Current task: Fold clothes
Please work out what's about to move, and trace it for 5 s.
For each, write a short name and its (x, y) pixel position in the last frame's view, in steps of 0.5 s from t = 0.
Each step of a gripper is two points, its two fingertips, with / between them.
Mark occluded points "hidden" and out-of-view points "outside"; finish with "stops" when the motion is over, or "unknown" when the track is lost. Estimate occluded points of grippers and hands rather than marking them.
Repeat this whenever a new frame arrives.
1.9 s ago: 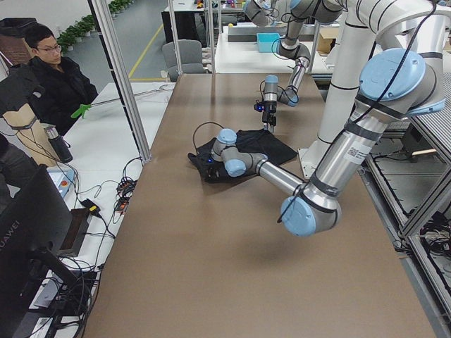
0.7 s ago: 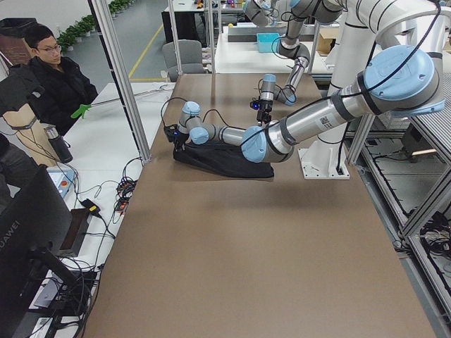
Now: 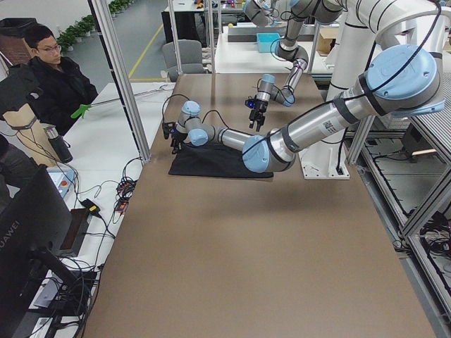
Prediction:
left gripper: (173, 154)/(178, 151) (179, 165)/(183, 161) (184, 171)/(188, 167) (187, 175)/(192, 172) (188, 179)/(194, 179) (189, 181)/(195, 181) (190, 182)/(196, 182) (191, 183)/(197, 183) (191, 184)/(198, 184) stops
right gripper: (250, 127)/(257, 131) (253, 136)/(255, 139) (254, 140)/(257, 142) (256, 142)/(261, 143) (259, 143)/(265, 142) (260, 143)/(267, 142) (262, 143)/(269, 142) (263, 144)/(270, 142) (266, 140)/(272, 138) (269, 137)/(274, 135) (270, 134)/(276, 132)

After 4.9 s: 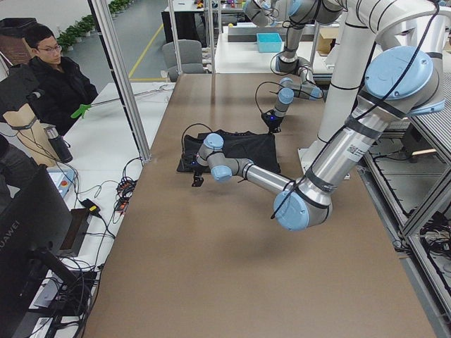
right gripper: (271, 134)/(276, 132) (270, 134)/(276, 131) (268, 135)/(272, 133) (264, 136)/(267, 135) (264, 136)/(268, 136) (264, 137)/(268, 137) stops

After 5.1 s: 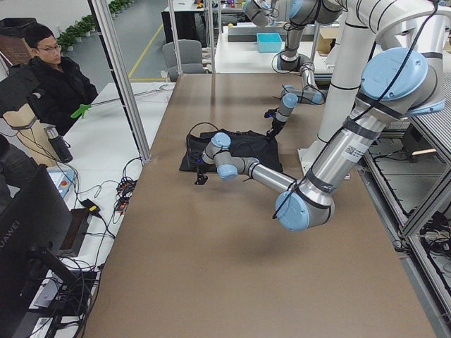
black T-shirt: (232, 153) (232, 153) (232, 153) (233, 153) (233, 153) (234, 153) (234, 153) (234, 153) (233, 152) (232, 151) (223, 151)
left gripper: (195, 184)/(202, 184) (198, 180)/(206, 181) (202, 177)/(209, 177) (234, 175)/(240, 175) (260, 175)/(265, 175) (272, 176)/(276, 176) (280, 176)/(284, 176) (281, 174)/(283, 175) (276, 162)/(278, 162) (271, 148)/(273, 149) (229, 148)/(231, 149)
right gripper: (267, 139)/(270, 140) (269, 137)/(271, 138) (270, 135)/(273, 136) (271, 134)/(274, 135) (272, 133)/(274, 134) (272, 133)/(274, 133) (272, 132)/(274, 133) (272, 132)/(274, 133) (269, 127)/(271, 128) (265, 121)/(267, 122) (233, 122)/(235, 123)

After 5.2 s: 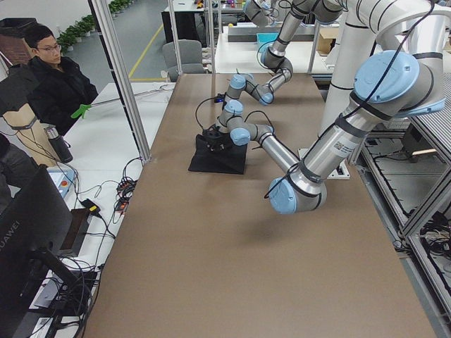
black T-shirt: (218, 151) (213, 150) (213, 150) (213, 150) (213, 150) (210, 148) (208, 147) (202, 145) (195, 143) stops
left gripper: (211, 148)/(214, 149) (193, 161)/(196, 161) (192, 162)/(195, 161) (191, 162)/(194, 161) (190, 163)/(193, 161) (190, 167)/(194, 165) (190, 171)/(194, 169) (190, 173)/(196, 171) (191, 175)/(198, 173) (198, 168)/(205, 166) (208, 158)/(214, 156)
right gripper: (219, 123)/(221, 123) (197, 127)/(199, 128) (199, 128)/(201, 129) (201, 128)/(203, 129) (203, 129)/(206, 130) (197, 126)/(200, 127) (190, 123)/(194, 124) (181, 119)/(187, 120) (171, 115)/(180, 115) (173, 114)/(183, 113) (180, 115)/(190, 113)

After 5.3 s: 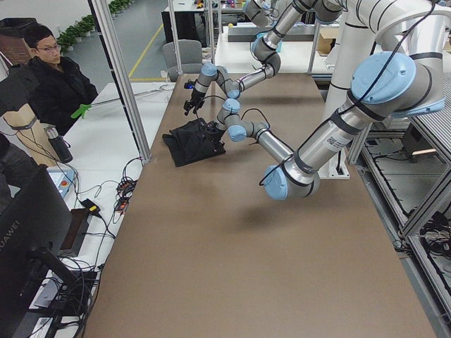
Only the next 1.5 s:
left gripper: (214, 151)/(221, 149) (203, 163)/(208, 161) (193, 207)/(197, 207) (187, 234)/(190, 235)
right gripper: (185, 115)/(195, 113) (191, 95)/(195, 94) (199, 77)/(204, 76) (204, 66)/(209, 66)

